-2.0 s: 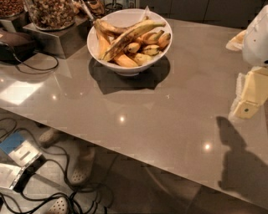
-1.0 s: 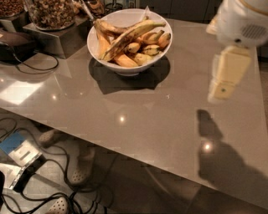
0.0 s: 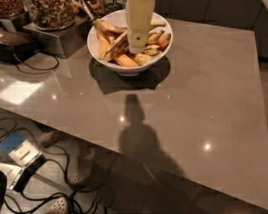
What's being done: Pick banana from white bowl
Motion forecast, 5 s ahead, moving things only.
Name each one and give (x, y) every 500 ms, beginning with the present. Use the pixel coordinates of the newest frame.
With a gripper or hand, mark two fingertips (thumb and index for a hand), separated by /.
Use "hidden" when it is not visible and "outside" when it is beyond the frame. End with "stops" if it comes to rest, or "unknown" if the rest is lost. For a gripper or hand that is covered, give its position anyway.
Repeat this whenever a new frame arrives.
robot gripper: (136, 52)/(134, 0) (135, 45)/(135, 1) (131, 33)/(132, 0) (128, 31)/(130, 1) (125, 29)/(127, 1) (123, 28)/(126, 3) (125, 32)/(128, 6) (132, 32)/(134, 10) (136, 35)/(137, 14) (137, 37)/(139, 17) (137, 39)/(138, 19)
human hand: outside outside outside outside outside outside (1, 67)/(5, 64) (1, 67)/(6, 63) (2, 66)/(7, 62) (2, 72)/(10, 68) (1, 81)/(13, 74)

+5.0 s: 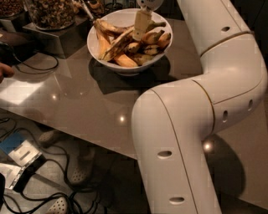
long brown-spotted banana: (129, 37) (129, 37) (129, 36) (128, 37) (126, 37) (124, 32) (123, 30) (122, 25) (123, 22) (126, 19) (133, 17)
robot gripper: (137, 39)/(138, 19) (136, 41)/(138, 22) (136, 40)/(136, 26) (135, 40)/(135, 28) (133, 40)/(134, 29) (132, 34)/(132, 22) (131, 30)/(131, 19) (129, 25)/(130, 13) (131, 23)/(131, 11) (134, 21)/(134, 9) (143, 17)/(143, 5)

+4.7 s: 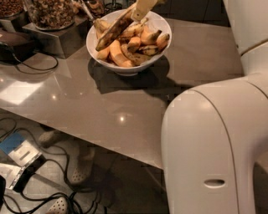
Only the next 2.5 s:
long brown-spotted banana: (127, 18) (136, 16) (144, 23) (148, 31) (155, 36) (161, 41)
robot gripper: (135, 20)/(135, 8) (147, 15)/(146, 4) (154, 23)/(153, 11) (157, 32)/(157, 19) (164, 38)/(163, 24) (170, 43)/(170, 29)

